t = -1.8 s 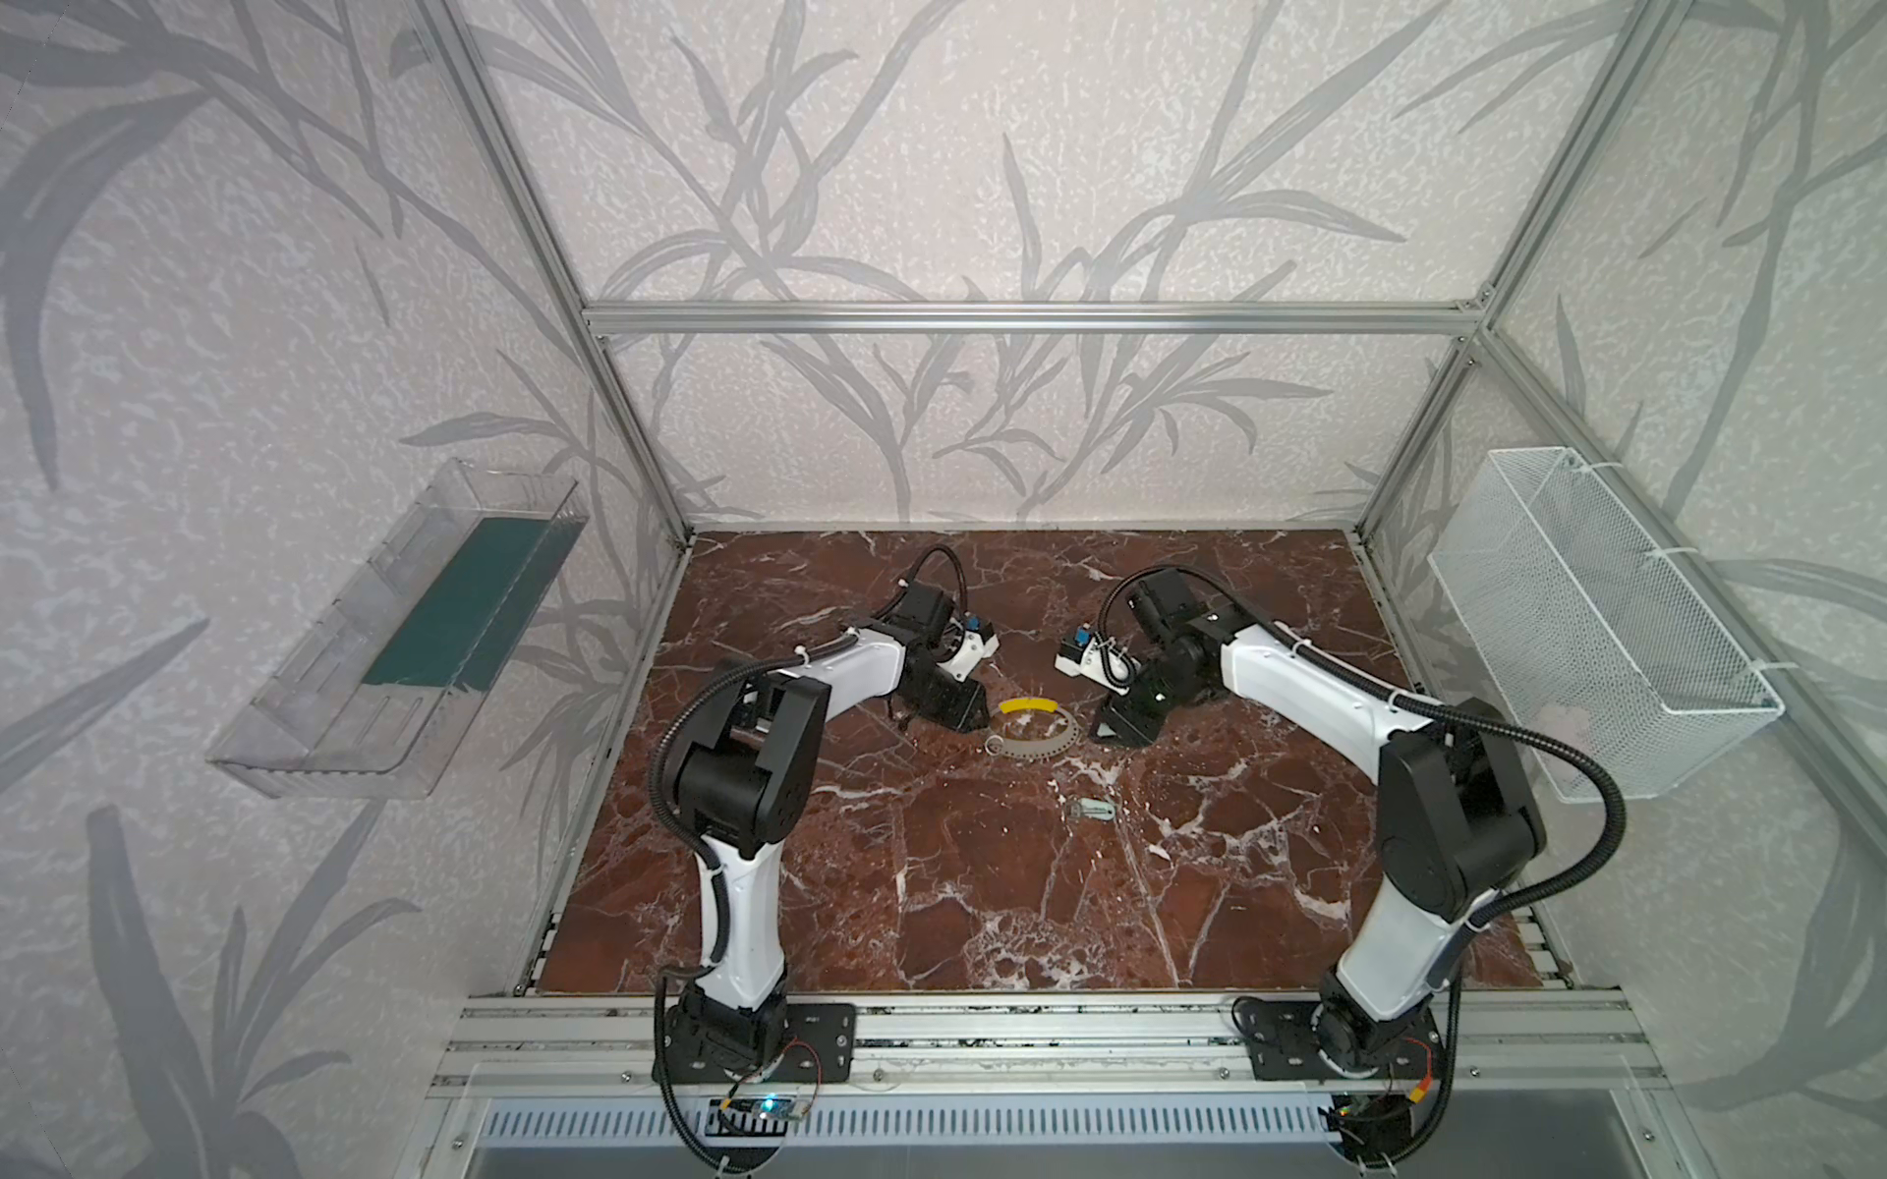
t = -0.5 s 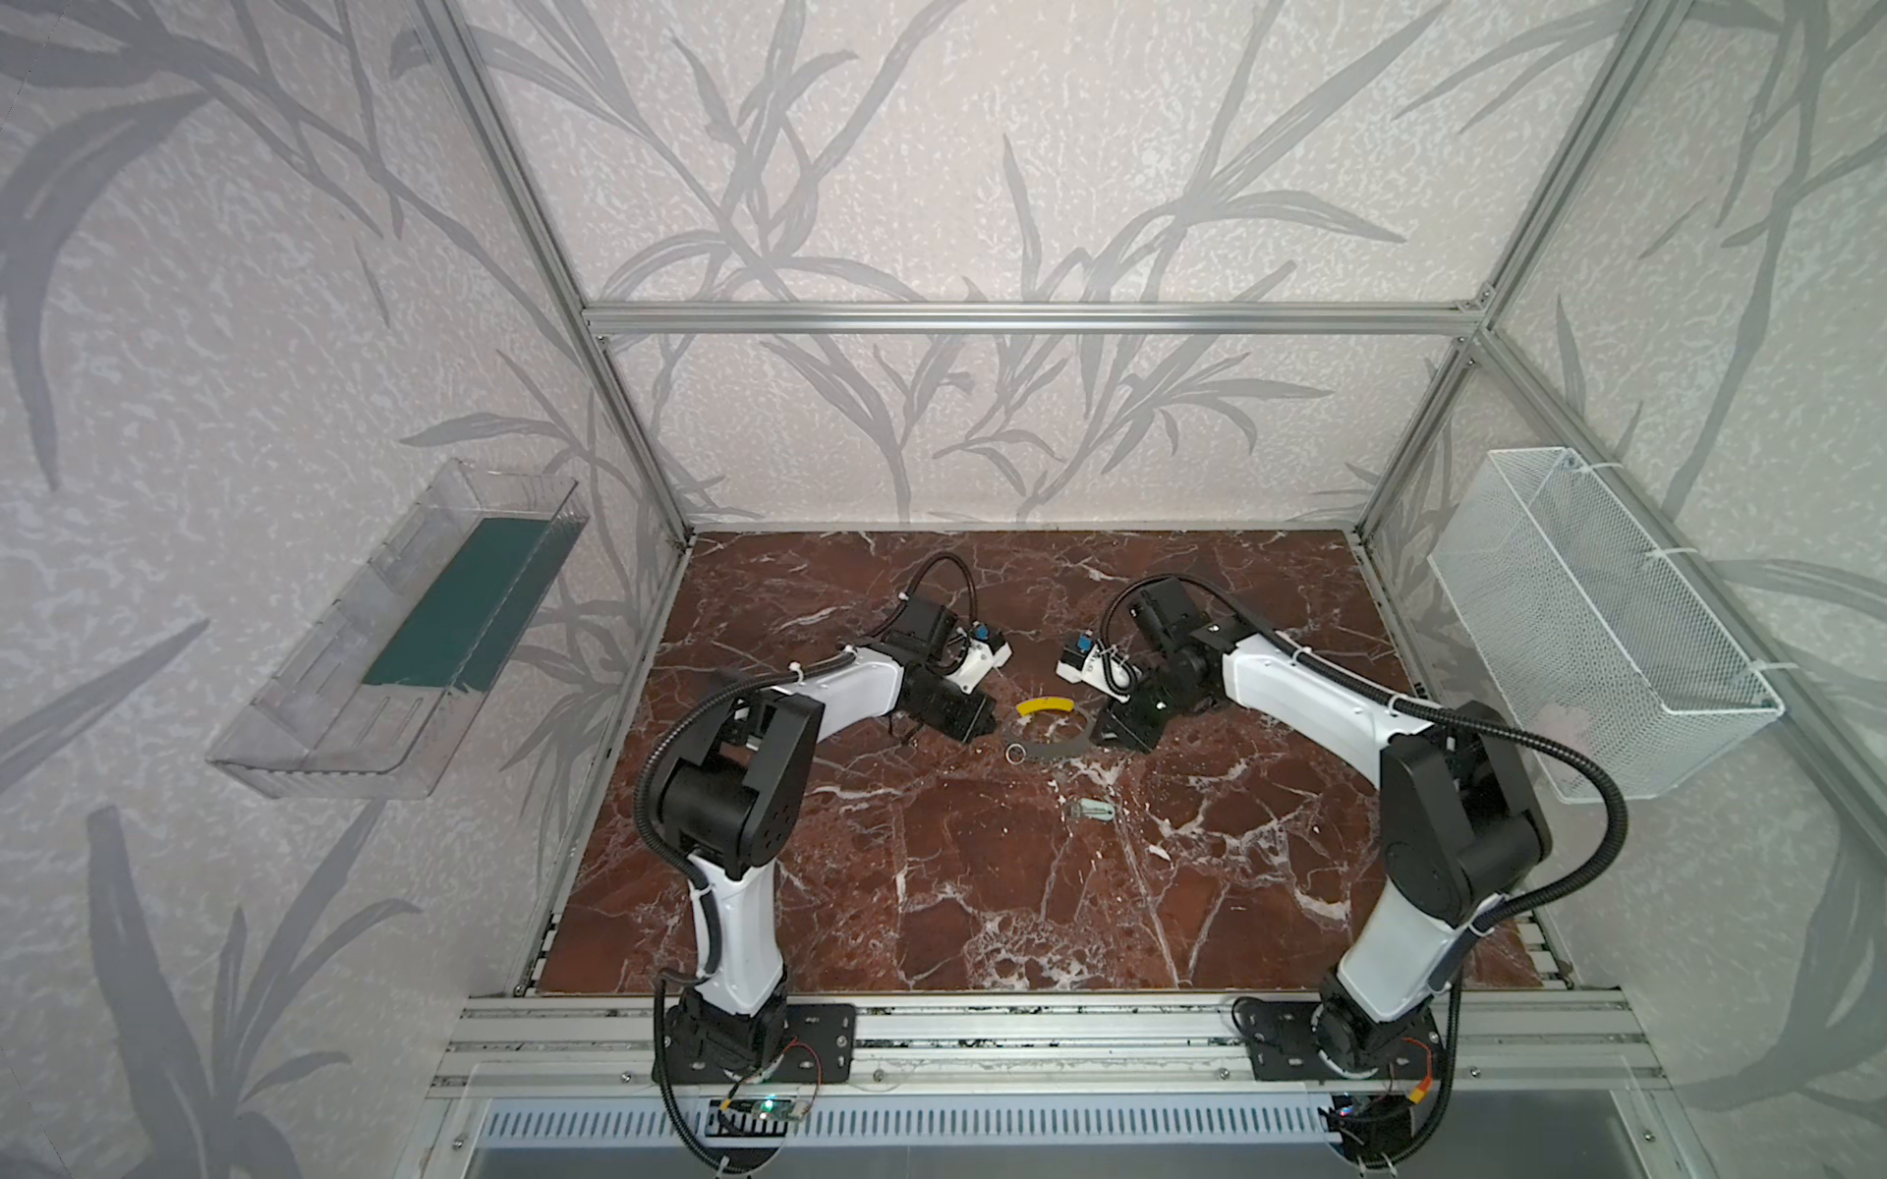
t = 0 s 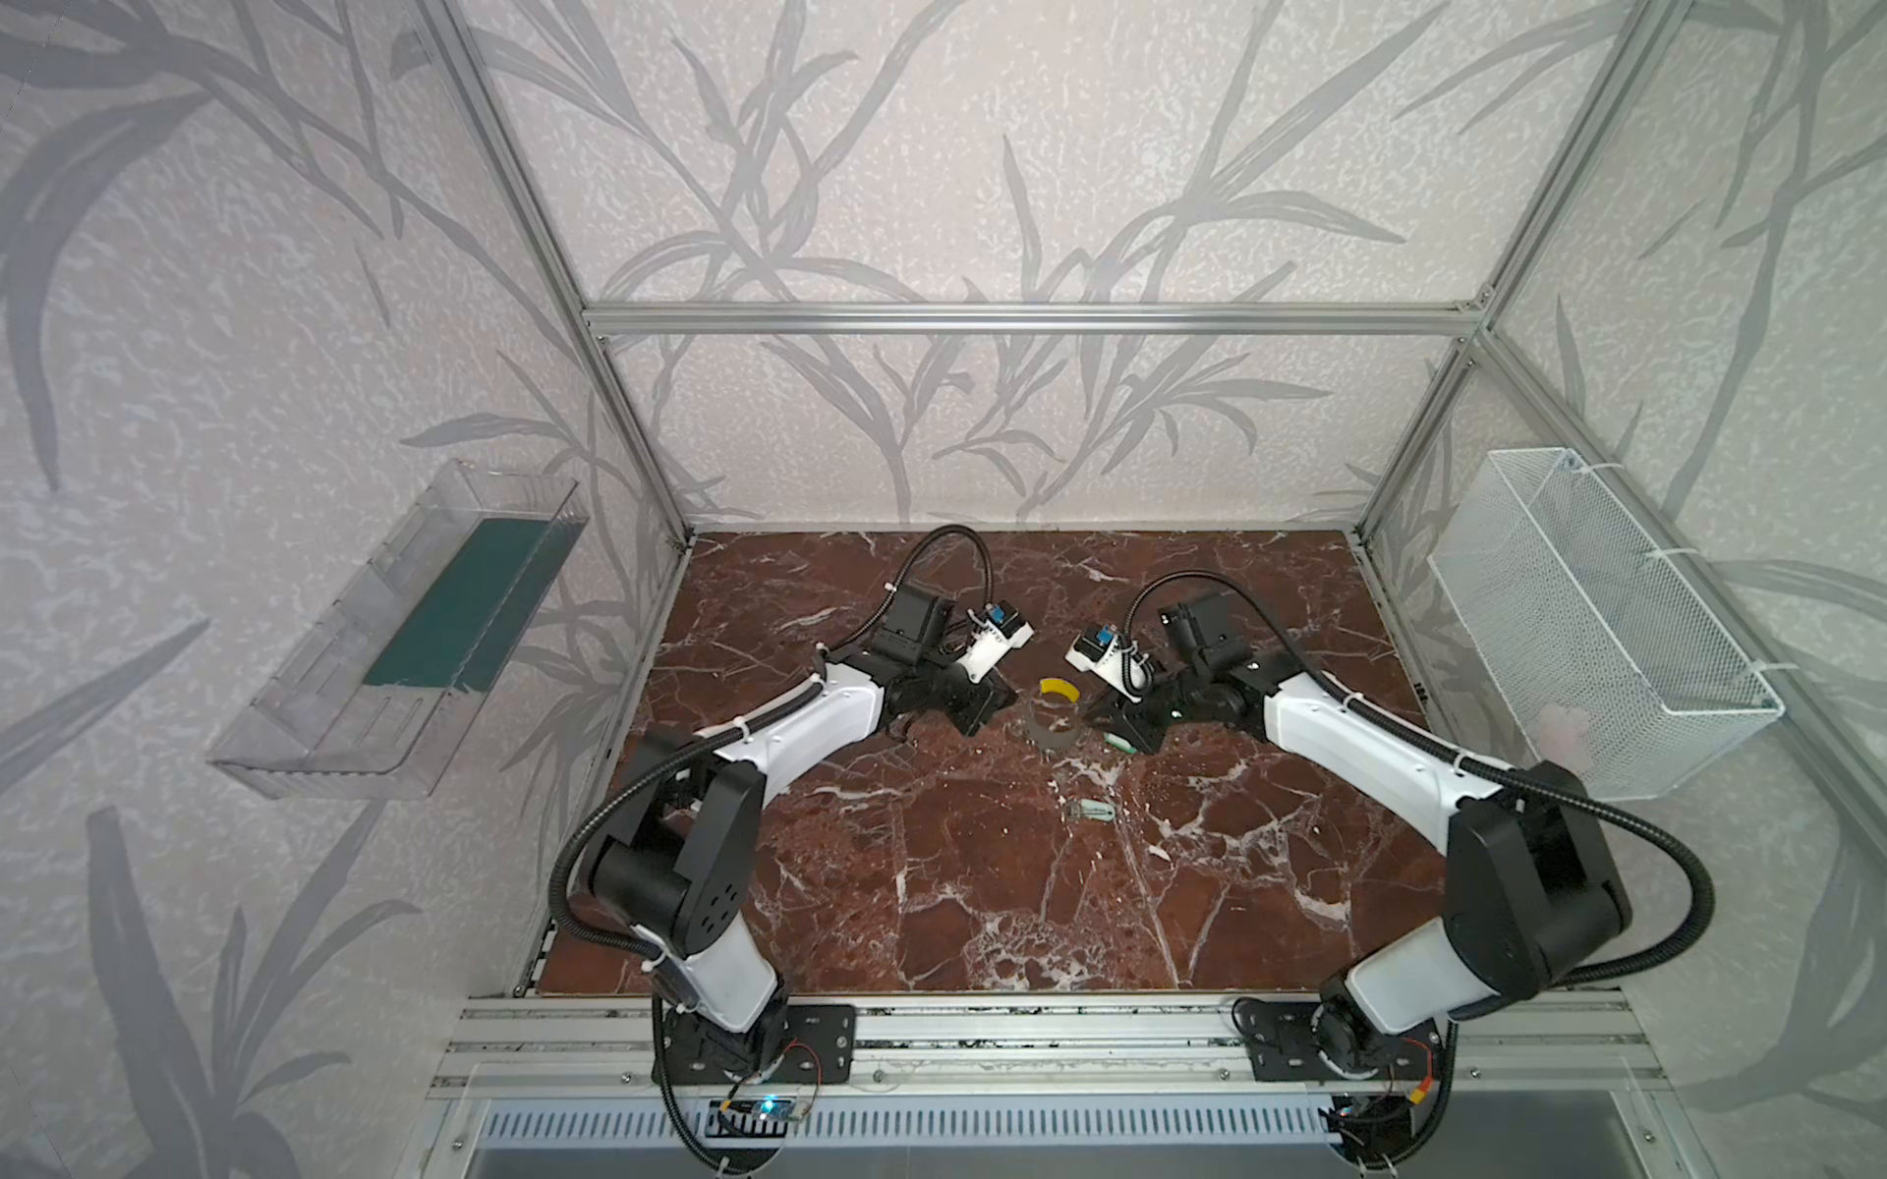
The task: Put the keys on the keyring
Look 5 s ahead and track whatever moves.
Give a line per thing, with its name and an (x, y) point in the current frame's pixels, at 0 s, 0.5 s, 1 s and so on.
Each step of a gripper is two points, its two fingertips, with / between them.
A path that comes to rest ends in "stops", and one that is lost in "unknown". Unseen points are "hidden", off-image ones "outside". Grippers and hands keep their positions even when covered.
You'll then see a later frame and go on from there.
key with green tag: (1114, 740) (1087, 740) (1083, 730) (1074, 742) (1055, 766) (1061, 770) (1067, 778) (1057, 768) (1039, 766) stops
left gripper: (1011, 702)/(1017, 693) (1024, 689)/(1026, 680) (1032, 694)/(1032, 685) (1046, 712)/(1046, 703) (1051, 722)/(1051, 714) (1057, 725)/(1057, 716) (1058, 719)/(1058, 710) (1045, 711)/(1042, 702) (1038, 705)/(1035, 696) (1040, 702)/(1037, 693) (1053, 699)/(1052, 690)
right gripper: (1088, 722)/(1082, 713) (1079, 709)/(1076, 700) (1071, 707)/(1071, 698) (1065, 713)/(1067, 704) (1062, 716)/(1065, 707) (1061, 718)/(1064, 710) (1066, 717)/(1069, 708) (1062, 708)/(1065, 699) (1051, 702)/(1053, 693) (1050, 699)/(1053, 690) (1076, 703)/(1079, 694)

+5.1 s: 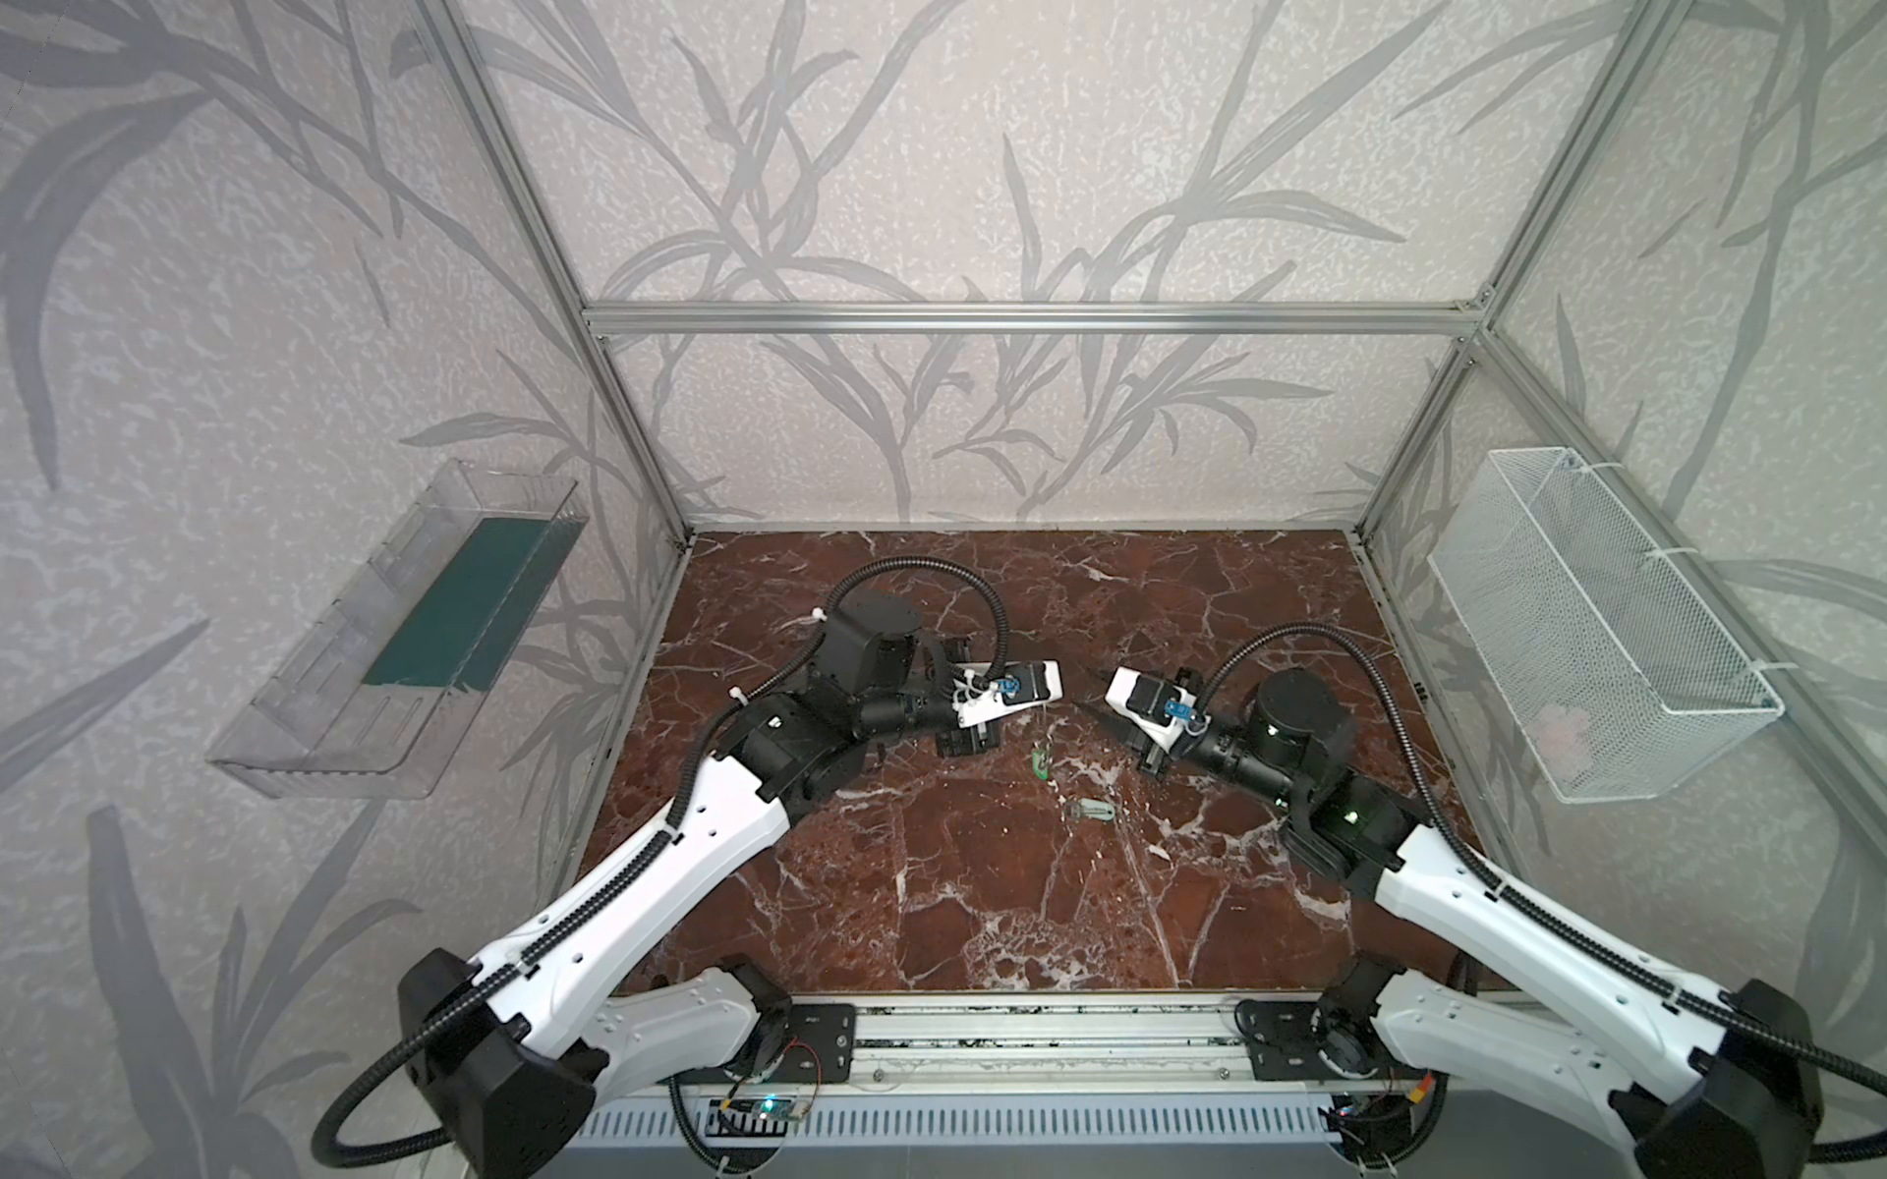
left gripper: (1056, 699)/(1056, 690) (1067, 704)/(1067, 696) (1074, 709)/(1074, 700) (1071, 707)/(1071, 698) (1054, 704)/(1053, 696) (1045, 702)/(1042, 694) (1056, 698)/(1053, 689) (1067, 693)/(1064, 684) (1094, 716)/(1094, 707) stops

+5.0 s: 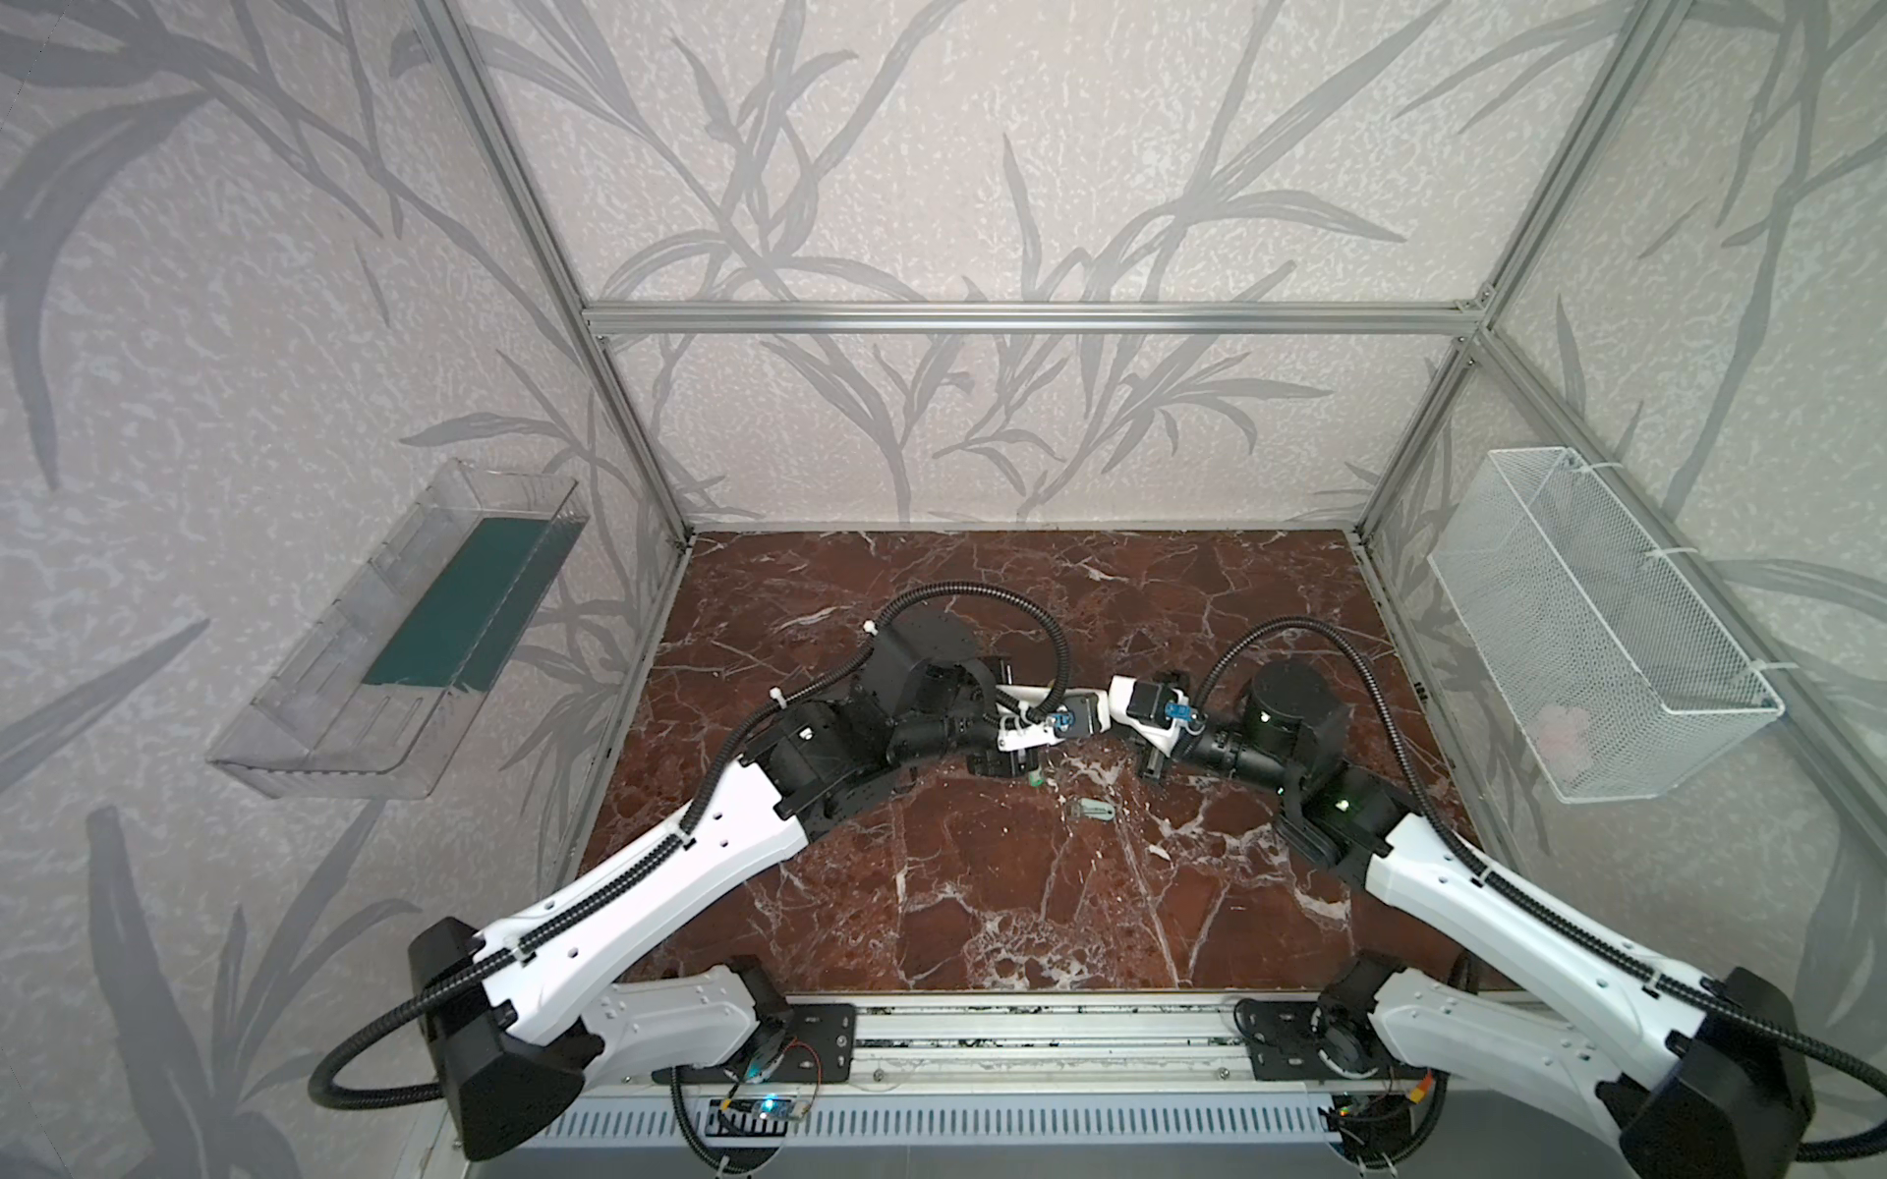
left gripper: (1097, 719)/(1097, 710) (1082, 710)/(1082, 702) (1045, 703)/(1043, 694) (1054, 706)/(1054, 697) (1061, 702)/(1061, 693) (1074, 704)/(1074, 695) (1078, 706)/(1078, 698) (1046, 701)/(1044, 692) (1046, 705)/(1043, 696) (1054, 702)/(1052, 693) (1058, 702)/(1058, 693)

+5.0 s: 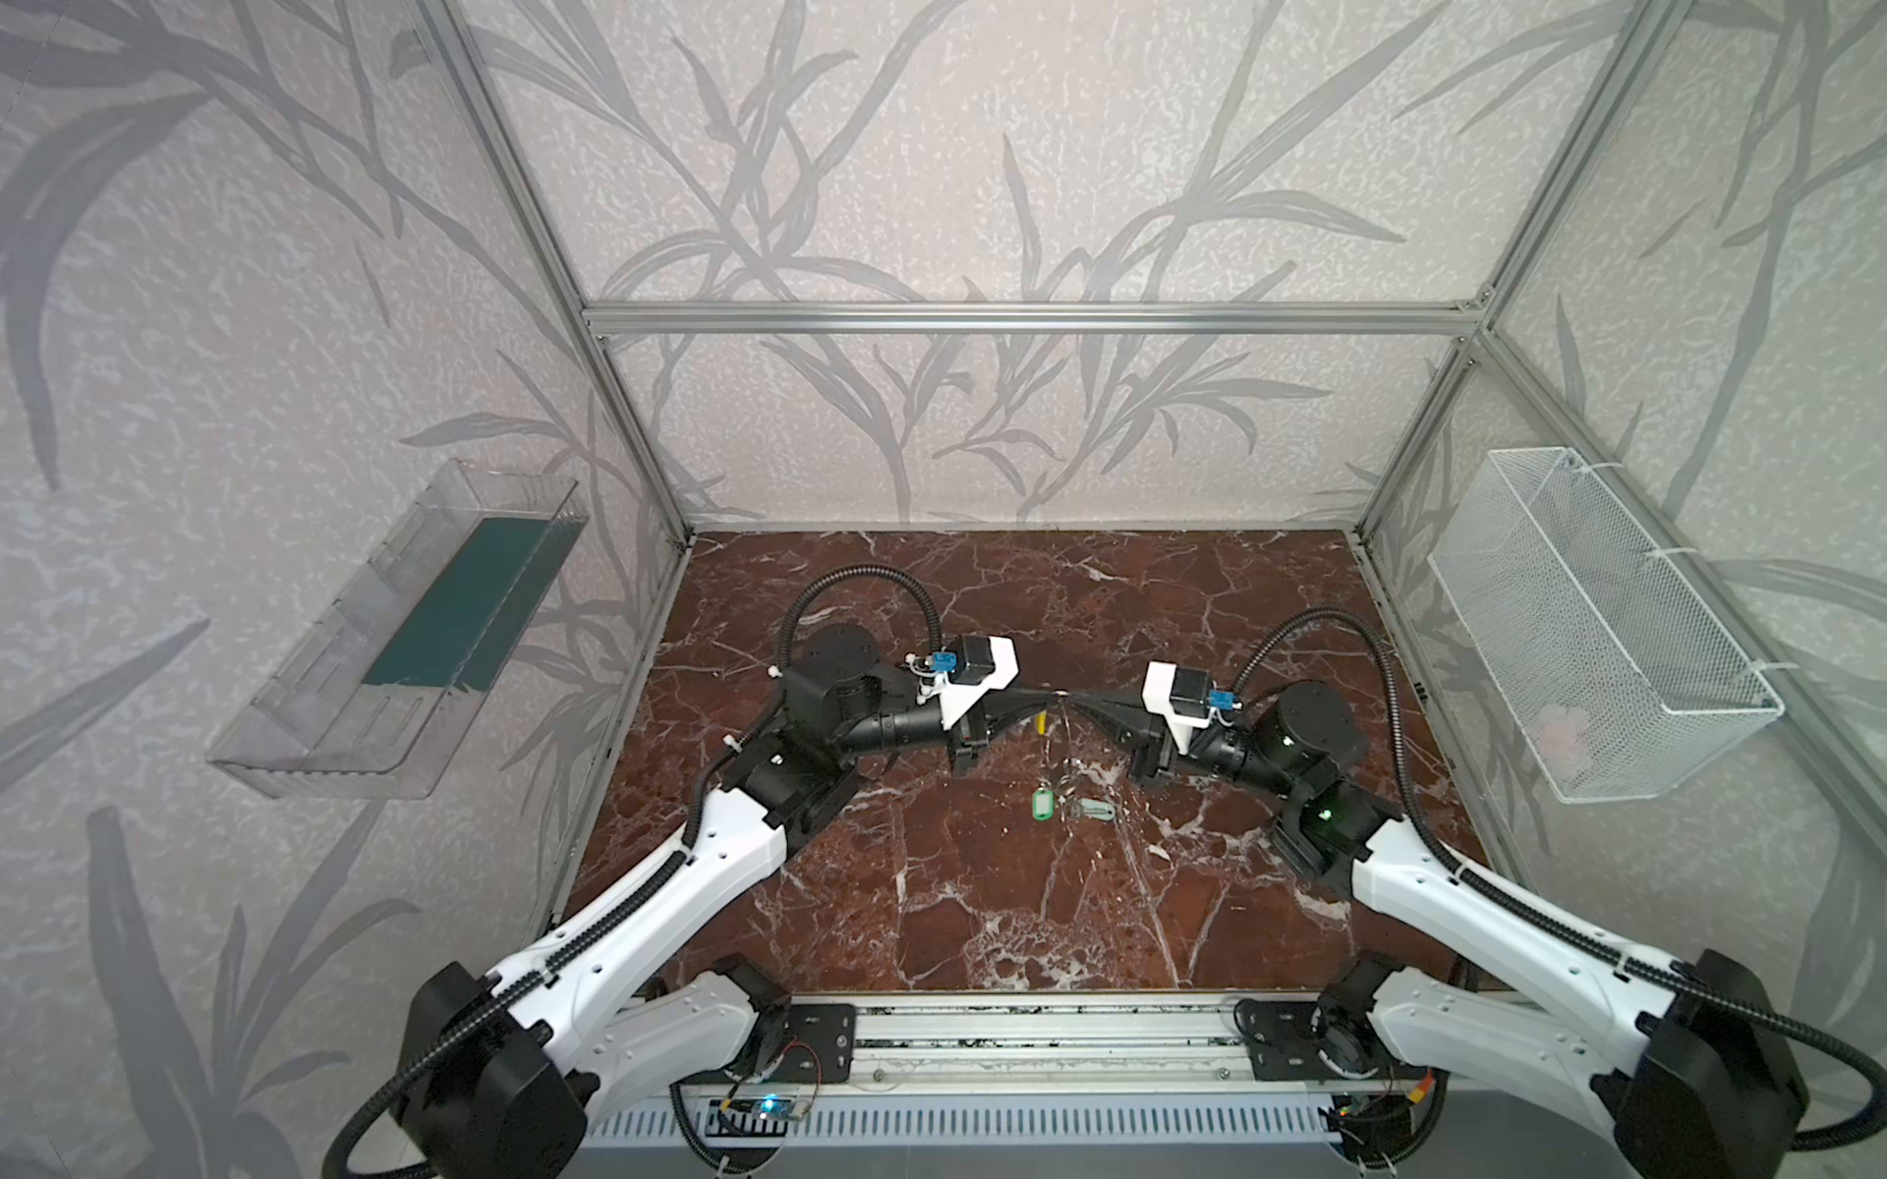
metal keyring with yellow grip: (1050, 722) (1028, 697) (986, 694) (982, 725) (984, 722) (977, 720) (981, 713) (989, 720) (1006, 713) (1043, 724) (1058, 726)
key with green tag: (1044, 796) (1012, 737) (967, 752) (979, 801) (1003, 787) (988, 784) (962, 779) (997, 788) (997, 764) (1042, 793) (1071, 803)
key with pale blue tag: (1091, 808) (1091, 808) (1091, 808) (1091, 808) (1091, 808) (1091, 810) (1090, 810) (1089, 799) (1088, 761) (1078, 742) (1076, 737)
left gripper: (1058, 702)/(1058, 693) (1028, 687)/(1026, 678) (985, 676)/(980, 667) (978, 690)/(975, 681) (976, 693)/(973, 684) (976, 698)/(973, 689) (976, 699)/(973, 690) (981, 700)/(978, 691) (1012, 707)/(1009, 699) (1049, 717)/(1046, 709) (1066, 718)/(1063, 710)
right gripper: (1061, 702)/(1064, 693) (1084, 729)/(1096, 708) (1105, 767)/(1117, 750) (1079, 790)/(1081, 773) (1076, 805)/(1076, 788) (1076, 807)/(1076, 795) (1076, 806)/(1076, 798) (1074, 793)/(1074, 784) (1076, 752)/(1076, 743) (1076, 729)/(1077, 720) (1078, 719)/(1081, 710)

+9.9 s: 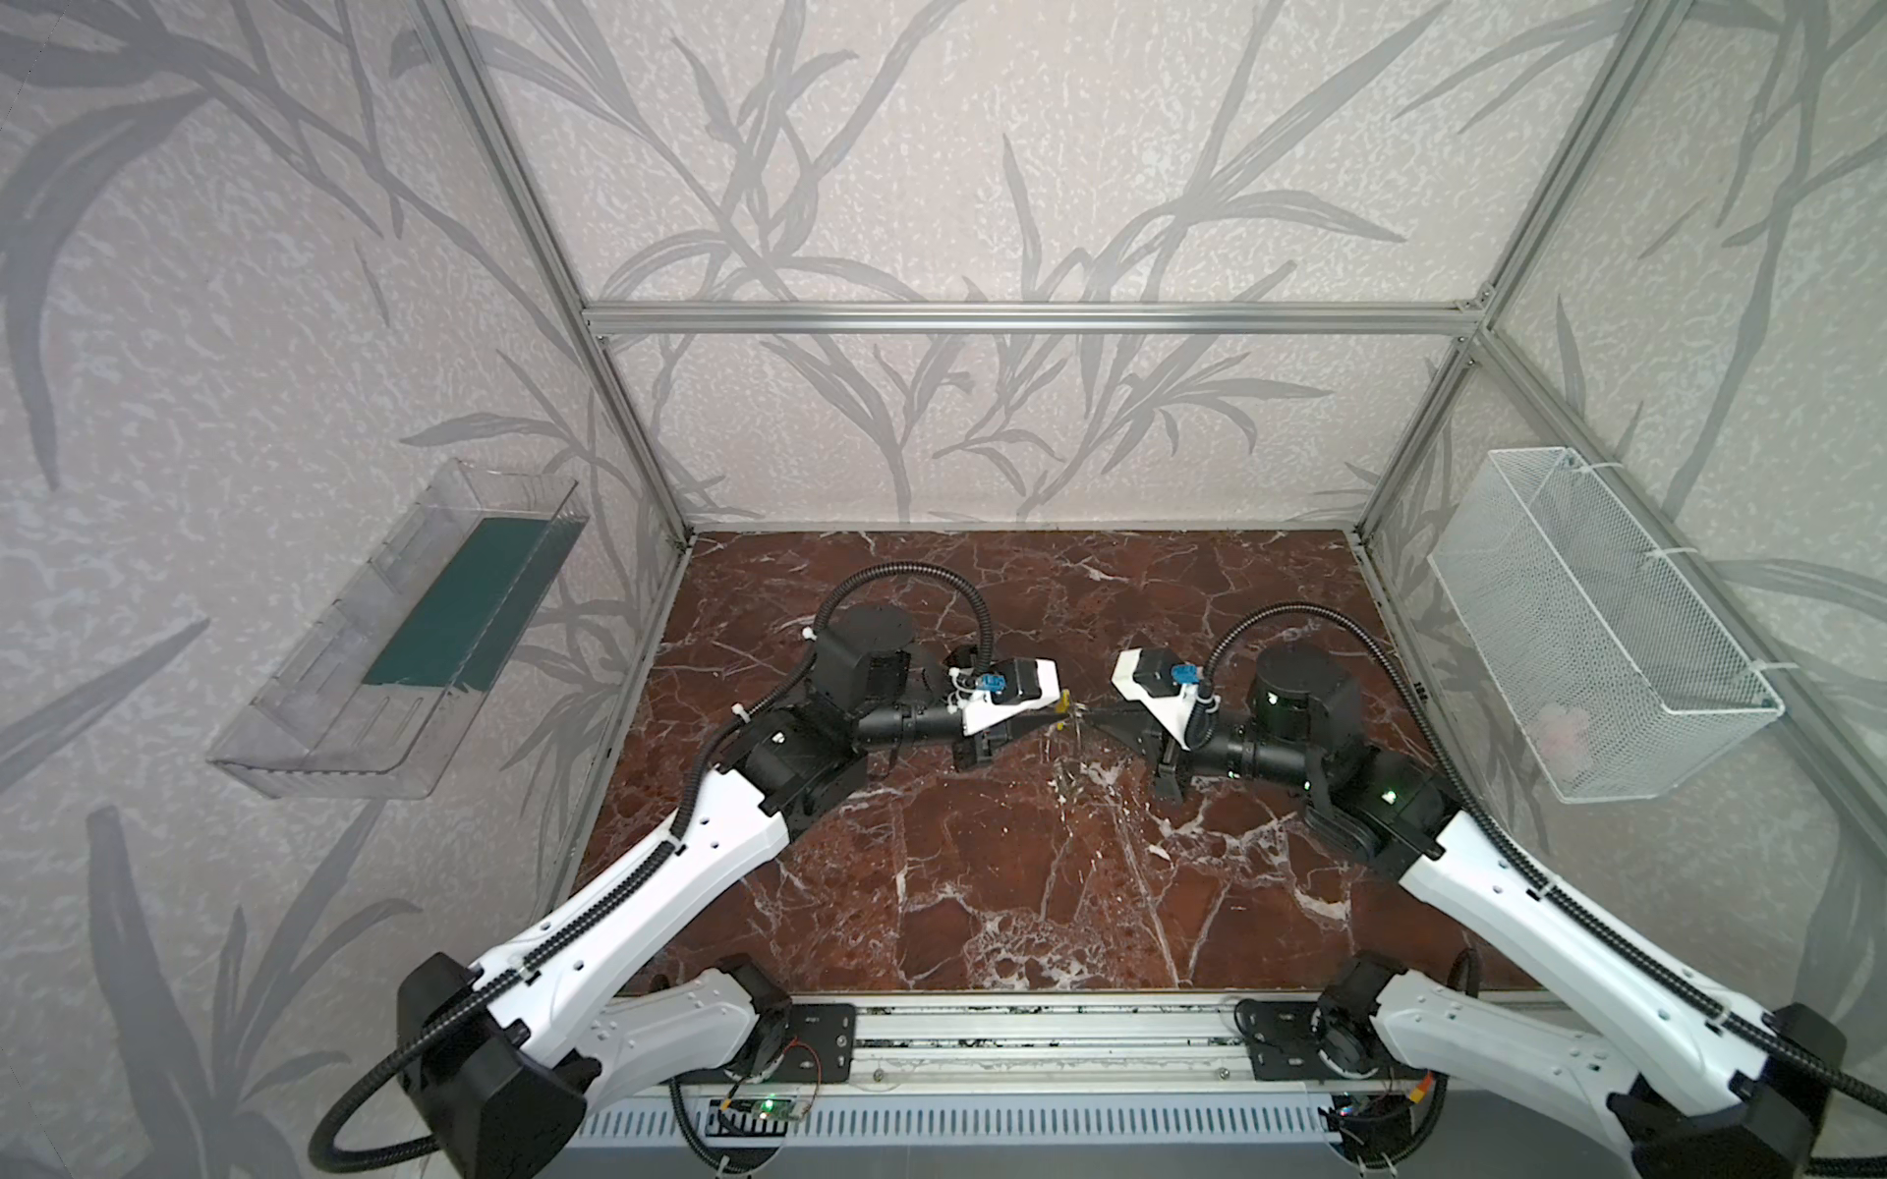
metal keyring with yellow grip: (1067, 719) (1079, 725) (1083, 725) (1086, 723) (1088, 716) (1091, 710) (1095, 710) (1099, 710) (1088, 696) (1094, 704) (1104, 704)
key with green tag: (1064, 787) (1067, 790) (1075, 790) (1084, 789) (1096, 788) (1109, 787) (1129, 784) (1149, 782) (1097, 769) (1067, 772) (1099, 787)
key with pale blue tag: (1079, 743) (1085, 752) (1089, 752) (1093, 750) (1099, 745) (1106, 740) (1114, 737) (1122, 734) (1103, 719) stops
left gripper: (1073, 713)/(1070, 704) (1097, 722)/(1097, 713) (1102, 722)/(1102, 713) (1106, 719)/(1106, 710) (1107, 710)/(1106, 701) (1109, 702)/(1106, 693) (1105, 696)/(1103, 687) stops
right gripper: (1079, 719)/(1082, 707) (1082, 722)/(1085, 710) (1086, 722)/(1089, 710) (1090, 721)/(1093, 709) (1095, 717)/(1098, 705) (1100, 713)/(1103, 702) (1108, 709)/(1112, 695) stops

